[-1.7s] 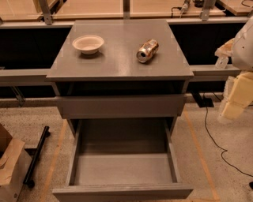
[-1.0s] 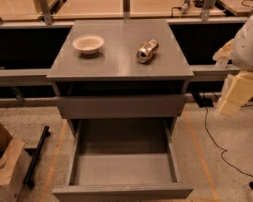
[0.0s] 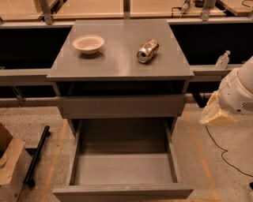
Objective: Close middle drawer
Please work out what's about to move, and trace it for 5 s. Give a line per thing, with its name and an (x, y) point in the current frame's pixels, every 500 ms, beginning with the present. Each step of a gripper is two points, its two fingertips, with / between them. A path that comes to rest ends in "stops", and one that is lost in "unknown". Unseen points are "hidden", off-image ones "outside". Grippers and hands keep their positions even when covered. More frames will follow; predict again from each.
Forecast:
robot gripper: (201, 120)/(202, 123) (200, 122)/(201, 124) (195, 131)/(196, 133) (188, 144)/(190, 146) (184, 157)/(186, 159) (182, 166)/(184, 169) (180, 171)/(182, 173) (178, 176)/(180, 179) (175, 183)/(177, 185) (173, 189)/(175, 191) (172, 194)/(174, 196)

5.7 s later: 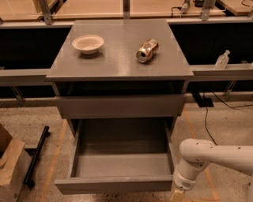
grey drawer: (123, 155) (122, 153) (122, 148) (122, 147) (122, 143) (122, 137) (122, 133) (121, 132) stops
robot gripper: (170, 200)/(173, 200) (164, 190)/(166, 193) (158, 180)/(160, 182) (158, 174)/(160, 177) (155, 165)/(157, 167) (151, 150)/(152, 152) (149, 142)/(151, 143) (149, 141)/(151, 143) (149, 140)/(151, 142) (147, 138)/(148, 140) (145, 136)/(146, 138)

